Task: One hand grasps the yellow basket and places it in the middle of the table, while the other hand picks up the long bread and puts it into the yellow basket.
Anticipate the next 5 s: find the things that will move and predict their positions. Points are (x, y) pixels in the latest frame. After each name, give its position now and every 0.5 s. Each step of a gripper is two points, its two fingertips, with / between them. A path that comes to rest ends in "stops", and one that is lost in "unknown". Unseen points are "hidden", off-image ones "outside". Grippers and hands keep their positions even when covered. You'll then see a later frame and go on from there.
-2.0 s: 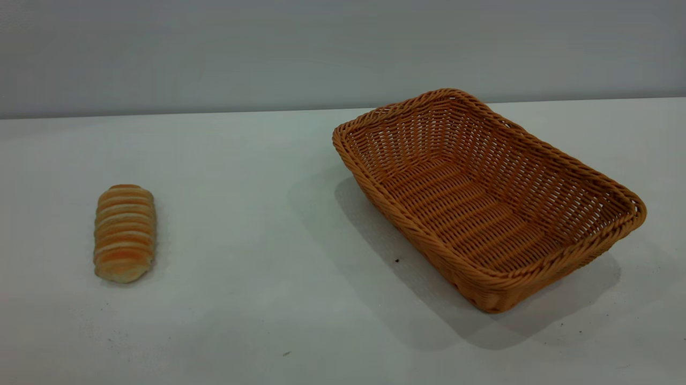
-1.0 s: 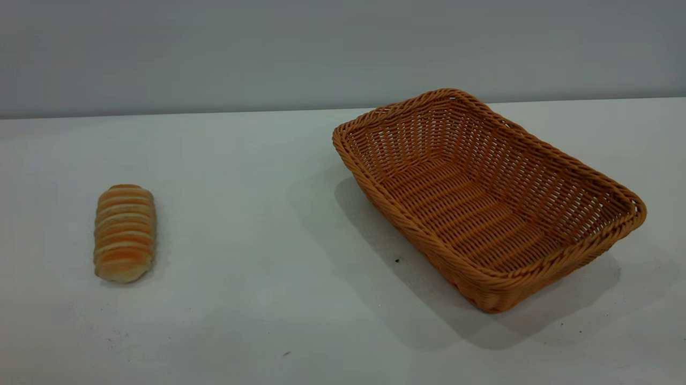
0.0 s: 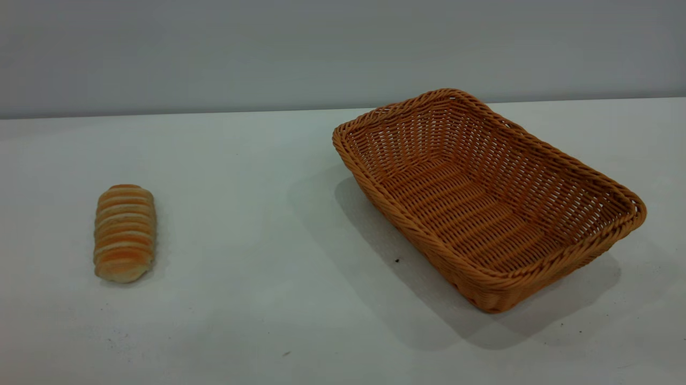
woven wicker basket: (489, 200) (489, 200) (489, 200) (489, 200) (489, 200) (489, 200) (489, 200) (488, 200) (487, 199) (483, 198) (469, 199)
robot's right gripper: outside outside outside outside outside (679, 202)/outside (621, 204)/(658, 236) (600, 214)/(633, 248) (597, 230)/(631, 264) (555, 219)/(588, 250) (531, 252)/(564, 280)

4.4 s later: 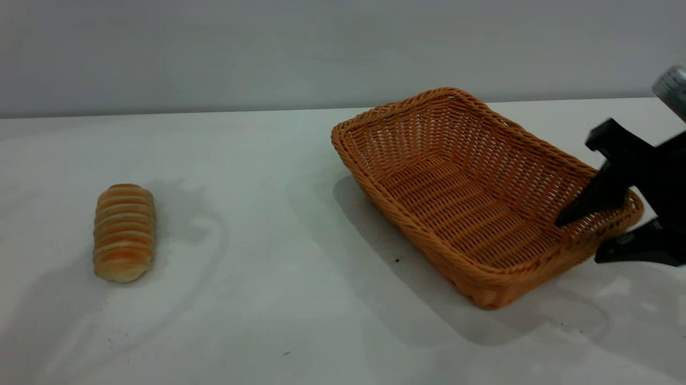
woven wicker basket: (487, 198) (473, 199) (458, 200) (444, 201) (429, 244) (373, 244) (327, 241) (310, 249) (295, 259) (287, 263) (287, 263)
robot's right gripper: (565, 222)/(598, 253) (542, 248)/(574, 278) (520, 261)/(543, 282) (530, 272)/(543, 282) (547, 285)/(562, 290) (491, 260)/(507, 260) (453, 237)/(466, 237) (429, 245)/(441, 246) (415, 264)/(427, 264) (402, 259)/(448, 257) (454, 155)/(502, 152)

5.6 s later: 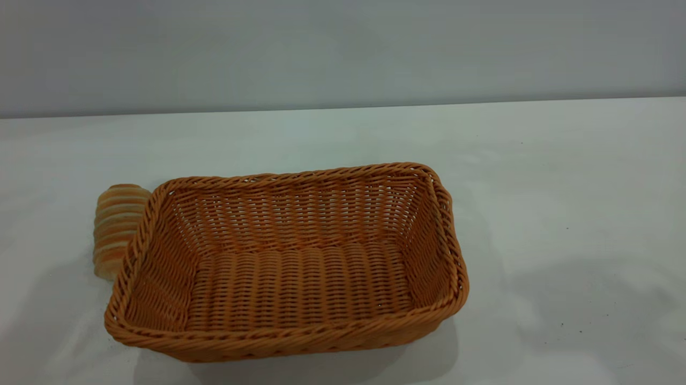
long ridged bread: (124, 233) (124, 233) (124, 233) (124, 233) (124, 233) (124, 233) (124, 233) (126, 234) (126, 234) (145, 207) (175, 161)
robot's left gripper: outside outside outside outside/(120, 6) (84, 97)/(109, 107) (69, 149)/(94, 159) (91, 192)/(115, 202) (102, 213)/(125, 222) (115, 220)/(116, 220) (108, 189)/(108, 189) (77, 111)/(77, 111)

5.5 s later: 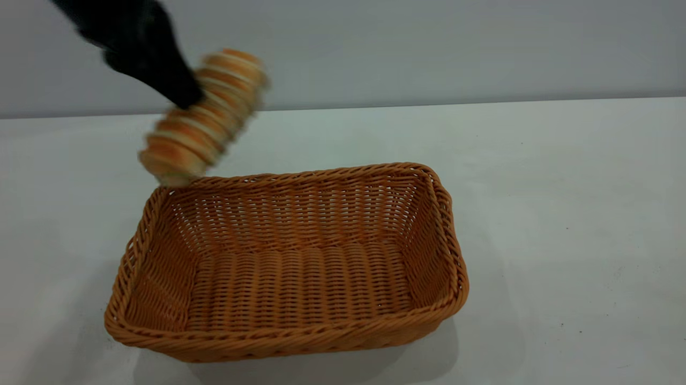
long ridged bread: (204, 118) (232, 164) (261, 210) (278, 229) (280, 246) stops
robot's left gripper: (189, 96)/(189, 96) (255, 148)/(255, 148) (260, 196)/(260, 196) (275, 203)/(275, 204) (286, 165)/(291, 186) outside/(290, 8) outside outside outside outside outside

